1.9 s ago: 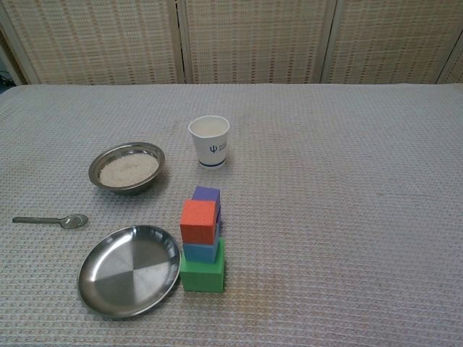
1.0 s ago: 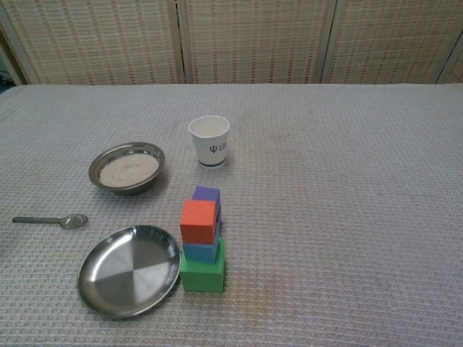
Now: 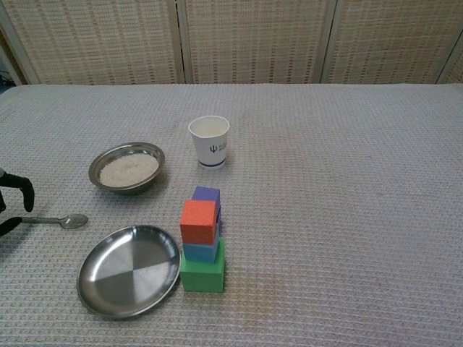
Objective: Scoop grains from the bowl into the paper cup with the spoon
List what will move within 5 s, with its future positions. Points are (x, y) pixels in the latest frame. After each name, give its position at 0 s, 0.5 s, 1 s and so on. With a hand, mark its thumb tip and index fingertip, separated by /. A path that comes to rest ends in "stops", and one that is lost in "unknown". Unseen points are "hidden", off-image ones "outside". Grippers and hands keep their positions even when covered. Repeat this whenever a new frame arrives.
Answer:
metal spoon: (54, 220) (54, 220) (53, 221) (51, 221) (38, 212) (36, 170) (53, 140) (83, 135) (96, 143) (102, 153) (106, 159)
left robot hand: (20, 219)/(29, 210) (35, 222)/(43, 214) (36, 223)/(41, 218) (34, 223)/(38, 218) (19, 213)/(23, 207) (16, 171)/(19, 165) (32, 137)/(35, 131) (62, 128)/(67, 122) (76, 134)/(82, 127) (85, 145)/(91, 139) (89, 152)/(96, 146)

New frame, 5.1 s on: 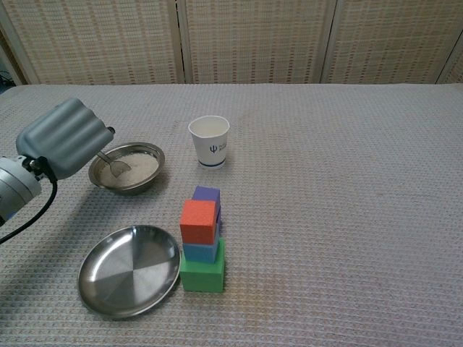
metal spoon: (107, 160) (103, 162) (100, 158) (101, 156) (108, 142) (132, 119) (168, 105) (178, 114) (183, 116) (187, 110) (188, 104)
left robot hand: (89, 153)/(96, 147) (82, 154)/(86, 149) (79, 150)/(81, 145) (81, 150)/(83, 147) (86, 137)/(88, 135) (109, 114)/(110, 112) (144, 100)/(145, 98) (155, 107)/(156, 104) (164, 105)/(166, 101) (169, 98)/(172, 93) (170, 91)/(173, 85)

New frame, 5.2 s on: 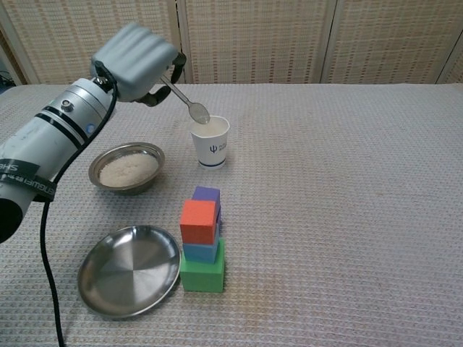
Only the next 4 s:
metal spoon: (187, 101) (178, 84) (142, 91) (103, 157) (103, 218) (118, 244) (127, 254) (131, 259) (131, 259)
left robot hand: (169, 87)/(173, 82) (159, 71)/(162, 65) (118, 83)/(120, 78) (76, 149)/(81, 145) (77, 208)/(82, 204) (93, 232)/(98, 228) (97, 232)/(109, 218) (92, 215)/(119, 184) outside

